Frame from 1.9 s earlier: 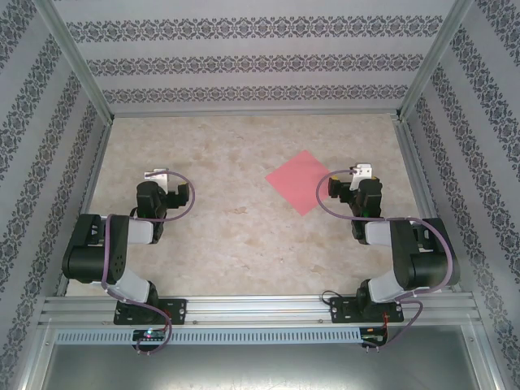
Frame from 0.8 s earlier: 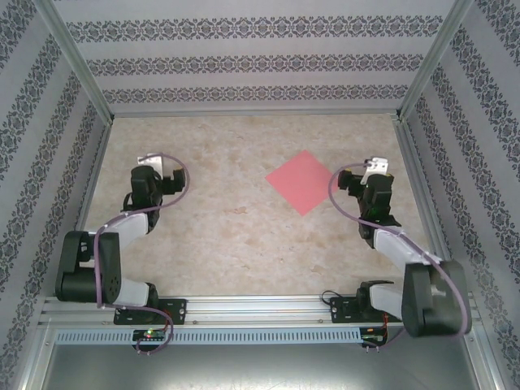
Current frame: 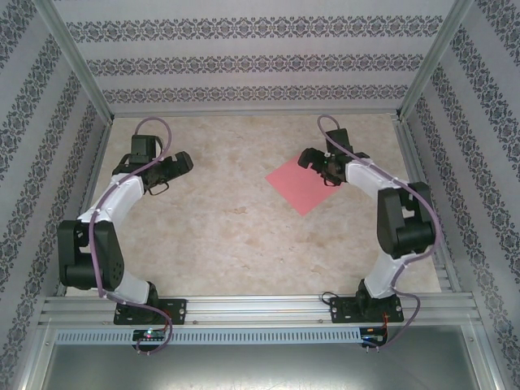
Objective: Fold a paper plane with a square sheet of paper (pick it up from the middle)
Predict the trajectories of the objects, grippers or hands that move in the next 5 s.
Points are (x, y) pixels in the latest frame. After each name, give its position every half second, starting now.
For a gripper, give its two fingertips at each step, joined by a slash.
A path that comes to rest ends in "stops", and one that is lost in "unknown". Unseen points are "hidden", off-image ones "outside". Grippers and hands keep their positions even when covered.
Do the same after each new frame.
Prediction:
pink square paper sheet: (305, 182) (305, 182) (280, 208) (270, 219) (271, 219) (272, 222) (272, 220) (272, 220) (272, 220) (272, 219) (258, 213)
robot's left gripper: (164, 174)/(188, 164) (182, 180)/(204, 168) (203, 183)/(224, 173) (229, 208)/(240, 201) (240, 216)/(248, 210) (242, 209)/(250, 205) (229, 195)/(244, 187) (196, 191)/(217, 176) (195, 193)/(216, 178) (196, 194)/(217, 179) (197, 204)/(216, 187)
robot's right gripper: (305, 162)/(327, 174) (303, 171)/(324, 184) (279, 198)/(301, 211) (266, 196)/(285, 204) (262, 195)/(280, 202) (269, 200)/(287, 207) (269, 204)/(296, 205) (260, 218)/(287, 213) (259, 222)/(284, 217) (260, 222)/(282, 218) (251, 216)/(261, 216)

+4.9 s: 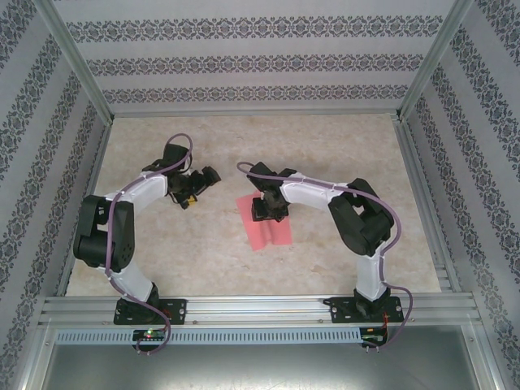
pink square paper sheet: (265, 217) (232, 195) (234, 197) (234, 197) (236, 198) (241, 203) (246, 210) stops
robot's left gripper: (197, 199)/(217, 183) (203, 201)/(219, 184) (221, 203)/(231, 189) (225, 197)/(233, 184) (229, 194)/(231, 188) (232, 198)/(233, 197) (242, 206)/(242, 205) (244, 209)/(244, 209) (240, 209)/(241, 209) (231, 205)/(239, 199) (213, 203)/(228, 192)
robot's right gripper: (259, 218)/(271, 218) (233, 191)/(239, 195) (236, 192)/(241, 197) (236, 190)/(241, 197) (239, 189)/(243, 197) (243, 197)/(251, 207) (253, 199)/(269, 209) (255, 206)/(269, 212) (255, 209)/(266, 213) stops

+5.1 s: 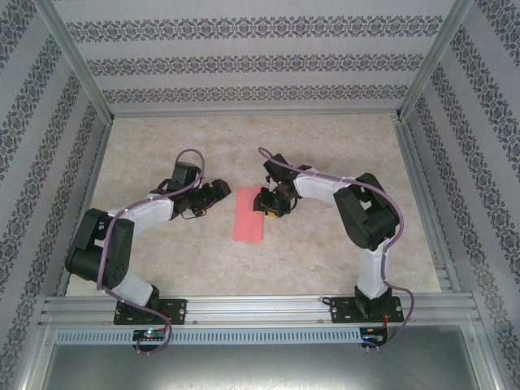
robot's left gripper: (212, 204)/(228, 192) (210, 206)/(230, 194) (215, 206)/(235, 195) (234, 204)/(243, 198) (246, 208)/(248, 207) (244, 212)/(245, 212) stops
robot's right gripper: (258, 211)/(268, 214) (259, 211)/(268, 215) (259, 211)/(268, 215) (259, 212)/(268, 215) (259, 212)/(268, 215) (258, 212)/(268, 215) (261, 201)/(275, 205) (253, 201)/(257, 203) (252, 207)/(253, 207) (256, 212)/(258, 213) (271, 213)/(272, 213)

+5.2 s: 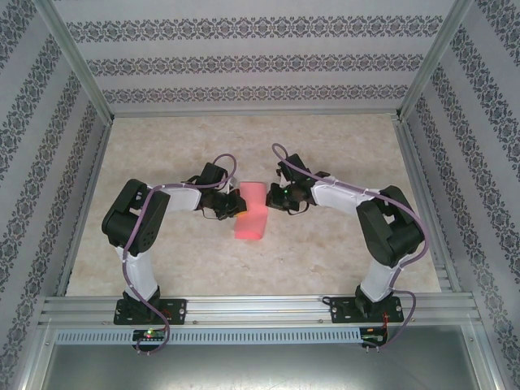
robot's right gripper: (268, 205)/(269, 205) (255, 205)/(255, 205) (274, 204)/(274, 204) (253, 200)/(253, 200) (277, 195)/(277, 195) (254, 196)/(254, 196) (275, 187)/(275, 187) (258, 197)/(258, 197) (271, 184)/(271, 184) (257, 207)/(258, 207) (260, 217)/(260, 217)

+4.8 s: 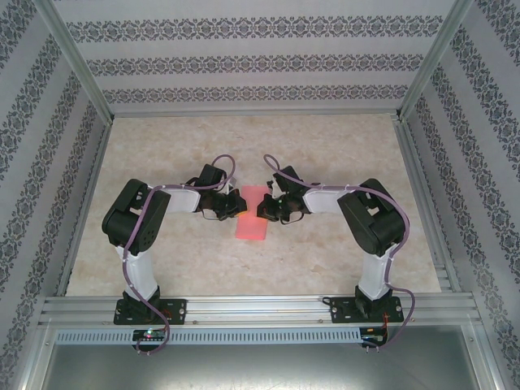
pink square paper sheet: (253, 212) (253, 212) (253, 212) (253, 212) (253, 212) (254, 212) (254, 213) (256, 211) (259, 210) (269, 213) (270, 212)
robot's left gripper: (246, 215)/(246, 215) (246, 215)/(246, 215) (246, 215)/(246, 215) (246, 215)/(246, 215) (246, 215)/(246, 215) (246, 215)/(246, 215) (247, 211)/(247, 211) (246, 209)/(246, 208) (245, 211)/(248, 210) (267, 222)/(268, 222) (270, 225)/(271, 225)
robot's right gripper: (258, 216)/(258, 216) (269, 218)/(269, 218) (256, 220)/(257, 220) (261, 228)/(261, 228) (261, 227)/(261, 227) (255, 231)/(255, 231) (267, 228)/(267, 228) (259, 195)/(259, 195) (279, 201)/(279, 201) (281, 206)/(281, 206) (277, 217)/(277, 217)

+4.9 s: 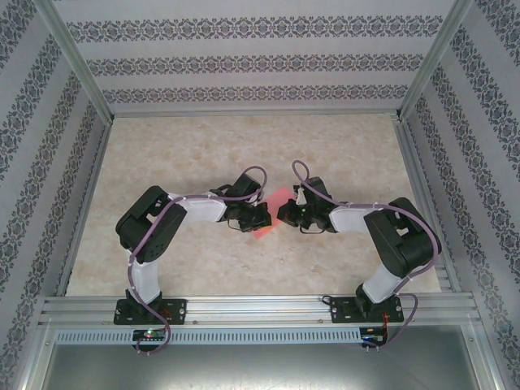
pink square paper sheet: (271, 212) (270, 211) (265, 211) (265, 211) (266, 211) (266, 210) (264, 210) stops
robot's left gripper: (270, 225)/(270, 225) (267, 224)/(268, 224) (262, 220)/(263, 219) (266, 226)/(267, 226) (267, 223)/(268, 223) (265, 225)/(266, 225) (263, 225)/(264, 224) (255, 222)/(255, 222) (264, 218)/(265, 218) (265, 217)/(266, 216) (259, 219)/(259, 218)
robot's right gripper: (277, 216)/(278, 216) (275, 218)/(275, 218) (269, 209)/(270, 209) (273, 215)/(273, 215) (272, 217)/(272, 217) (277, 214)/(277, 214) (298, 207)/(298, 207) (276, 204)/(276, 204) (271, 211)/(271, 211) stops

